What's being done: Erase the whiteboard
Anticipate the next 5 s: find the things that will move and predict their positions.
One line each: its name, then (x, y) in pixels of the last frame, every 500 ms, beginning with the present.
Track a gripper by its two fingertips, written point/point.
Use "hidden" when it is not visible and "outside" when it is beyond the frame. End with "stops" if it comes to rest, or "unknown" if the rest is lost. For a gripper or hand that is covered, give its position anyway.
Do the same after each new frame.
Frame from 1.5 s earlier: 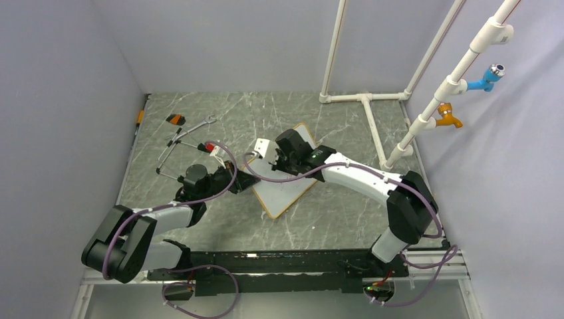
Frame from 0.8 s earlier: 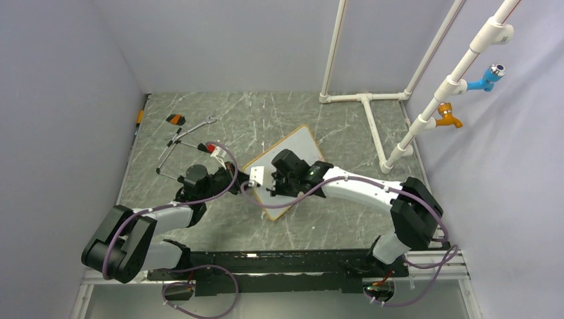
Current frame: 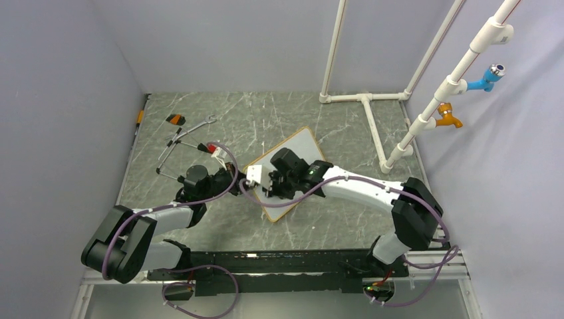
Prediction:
robot's right gripper: (276, 192)/(276, 191) (278, 180)/(278, 179) (292, 153)/(293, 152) (274, 172)/(274, 171) (289, 149)/(289, 148) (285, 156)/(285, 155) (284, 181)/(284, 180) (310, 159)/(310, 159) (294, 177)/(294, 177) (290, 178)/(290, 177) (294, 182)/(294, 181)

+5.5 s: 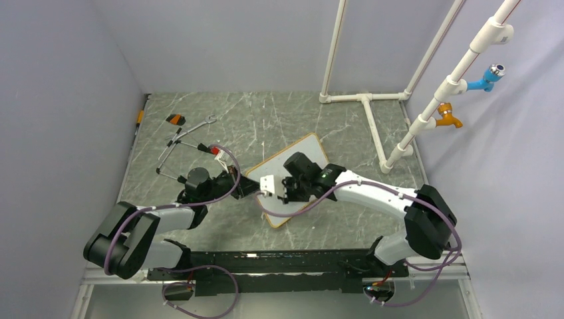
robot's right gripper: (291, 195)/(291, 194) (288, 179)/(288, 179) (296, 201)/(295, 201) (295, 164)/(295, 164) (298, 201)/(298, 200) (299, 168)/(299, 167) (299, 192)/(299, 191) (298, 187)/(298, 186) (307, 177)/(307, 177) (301, 197)/(301, 196) (303, 179)/(303, 179)

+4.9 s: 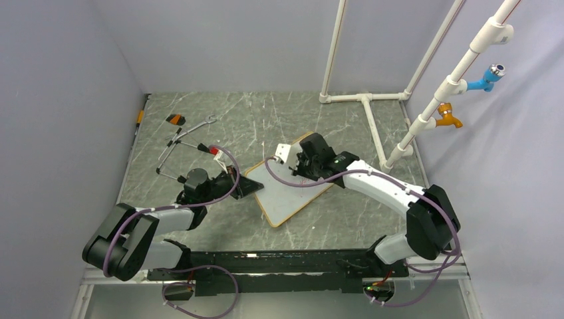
robot's right gripper: (304, 170)/(305, 169) (308, 195)/(308, 195) (305, 175)/(305, 174) (310, 195)/(310, 194) (307, 183)/(307, 182) (307, 198)/(307, 197) (307, 191)/(307, 190) (306, 179)/(306, 178) (289, 184)/(289, 183) (300, 174)/(300, 173) (305, 180)/(305, 179)

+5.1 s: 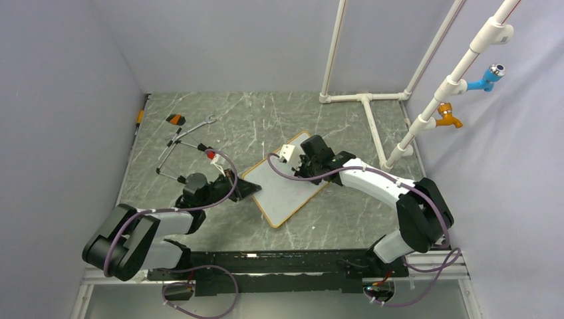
yellow and black eraser: hidden hidden hidden hidden hidden (314, 178) (314, 178) (320, 169) (318, 170) (316, 170) (322, 178)
robot's right gripper: (308, 176)/(308, 175) (306, 194)/(306, 193) (309, 169)/(309, 168) (311, 197)/(311, 196) (311, 170)/(312, 169) (313, 180)/(313, 179) (314, 172)/(314, 172) (320, 169)/(320, 168) (317, 186)/(317, 185) (316, 168)/(316, 168) (323, 178)/(323, 177)

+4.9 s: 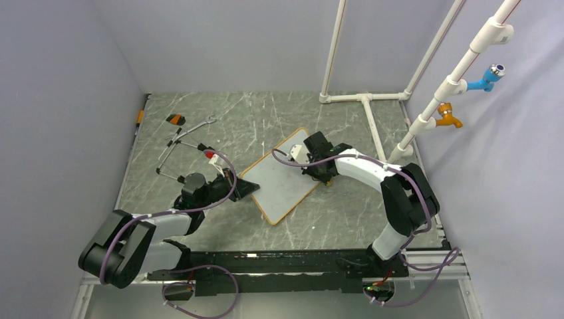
yellow and black eraser: (323, 180) (322, 161) (329, 176) (326, 173) (322, 164) (330, 174) (328, 167) (331, 170) hidden hidden hidden
robot's right gripper: (322, 178)/(323, 177) (321, 159)/(321, 158) (328, 175)/(328, 174) (324, 170)/(324, 170) (322, 163)/(322, 162) (329, 173)/(330, 173) (325, 161)/(325, 160) (329, 166)/(330, 166) (329, 166)/(329, 165) (322, 157)/(323, 156) (332, 171)/(333, 171)

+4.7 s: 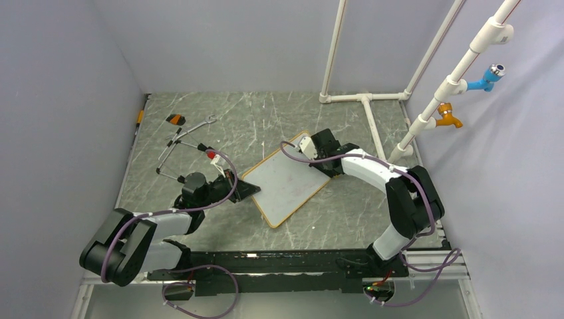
yellow and black eraser: hidden hidden hidden hidden hidden (282, 189) (293, 168) (276, 168) (281, 168) (308, 168) (295, 171)
robot's right gripper: (330, 170)/(331, 169) (331, 165)/(331, 164) (331, 162)/(331, 162) (335, 174)/(335, 174) (324, 157)/(325, 156) (291, 178)/(292, 177) (291, 169)/(291, 168) (294, 170)/(294, 169) (285, 154)/(286, 154) (318, 171)/(318, 171) (293, 161)/(294, 161)

